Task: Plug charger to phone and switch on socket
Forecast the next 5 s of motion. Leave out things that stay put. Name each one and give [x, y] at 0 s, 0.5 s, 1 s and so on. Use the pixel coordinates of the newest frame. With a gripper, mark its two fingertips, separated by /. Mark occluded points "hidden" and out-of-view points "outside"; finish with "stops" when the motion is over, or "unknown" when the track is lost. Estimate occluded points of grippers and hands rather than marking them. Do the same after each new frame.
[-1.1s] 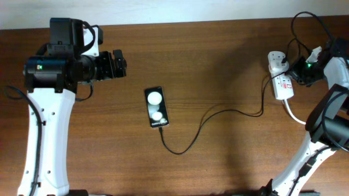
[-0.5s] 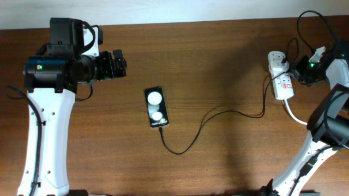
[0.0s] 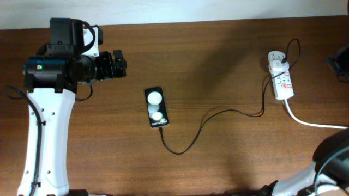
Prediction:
robot's left gripper: [95, 70]/[124, 64] [95, 70]/[124, 64] [95, 70]/[124, 64] [95, 70]/[124, 64] [95, 70]/[124, 64] [95, 70]/[124, 64] [95, 70]/[124, 64] [95, 70]/[124, 64] [94, 82]/[123, 76] [87, 90]/[118, 86] [80, 126]/[111, 121]
robot's right gripper: [325, 59]/[325, 59] [274, 58]/[274, 58] [251, 94]/[282, 94] [250, 99]/[281, 96] [252, 114]/[286, 105] [245, 115]/[276, 108] [240, 118]/[269, 111] [237, 121]/[265, 114] stops

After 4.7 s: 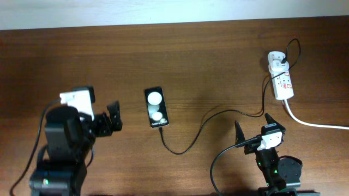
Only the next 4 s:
robot's left gripper: [85, 107]/[116, 103] [82, 125]/[112, 120] [87, 126]/[116, 123] [89, 124]/[117, 121] [93, 123]/[122, 123] stops

